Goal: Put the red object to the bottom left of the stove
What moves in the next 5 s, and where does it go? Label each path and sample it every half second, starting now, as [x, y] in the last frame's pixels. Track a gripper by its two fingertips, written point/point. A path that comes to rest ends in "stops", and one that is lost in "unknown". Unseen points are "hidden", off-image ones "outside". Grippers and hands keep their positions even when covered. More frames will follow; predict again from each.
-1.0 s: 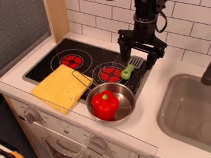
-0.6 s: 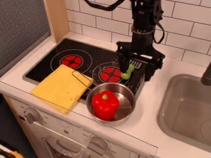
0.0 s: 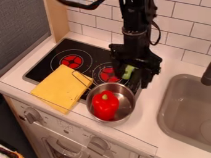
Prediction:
red bell pepper: [105, 105] [102, 106] [102, 105] [104, 106] [103, 108] [104, 108] [106, 107] [105, 107] [105, 108] [101, 93] [94, 66]
black robot gripper: [118, 78]/[144, 88] [103, 94]/[128, 108] [95, 98]/[118, 114] [91, 92]/[115, 107] [94, 95]/[112, 107] [103, 96]/[110, 100] [101, 95]/[111, 100] [94, 92]/[115, 105] [98, 97]/[110, 105] [97, 83]/[102, 87] [91, 56]/[95, 59]

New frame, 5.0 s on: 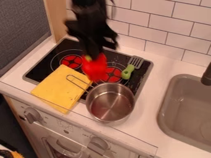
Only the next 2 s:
red bell pepper: [94, 66] [76, 59] [58, 52] [46, 56] [41, 59]
black robot gripper: [91, 56]/[95, 59] [72, 49]/[77, 51] [53, 42]/[59, 43] [41, 45]/[47, 47] [35, 48]/[42, 50]

